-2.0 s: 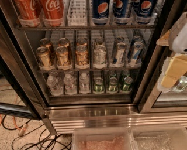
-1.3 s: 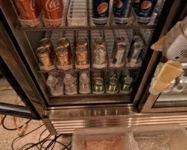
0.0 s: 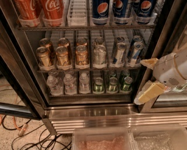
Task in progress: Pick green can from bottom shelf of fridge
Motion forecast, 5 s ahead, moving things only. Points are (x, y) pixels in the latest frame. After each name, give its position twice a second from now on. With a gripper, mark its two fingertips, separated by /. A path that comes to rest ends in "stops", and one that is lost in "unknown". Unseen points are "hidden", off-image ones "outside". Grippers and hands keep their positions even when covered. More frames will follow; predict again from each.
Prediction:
robot gripper: (140, 62)/(136, 103) (130, 73)/(120, 109) (118, 84)/(105, 115) (110, 95)/(95, 120) (103, 103)/(88, 124) (102, 103)/(87, 123) (101, 102)/(85, 121) (101, 99)/(84, 119) (103, 98)/(83, 117) (104, 97)/(83, 115) (105, 95)/(85, 111)

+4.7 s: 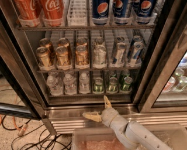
robot gripper: (105, 96)/(83, 115) (106, 94)/(86, 110) (107, 92)/(89, 105) (107, 90)/(92, 100) (105, 86)/(90, 96) (104, 84)/(91, 92) (105, 83)/(91, 91) (106, 83)/(92, 91) (106, 82)/(92, 90) (105, 81)/(91, 88) (104, 81)/(92, 85)

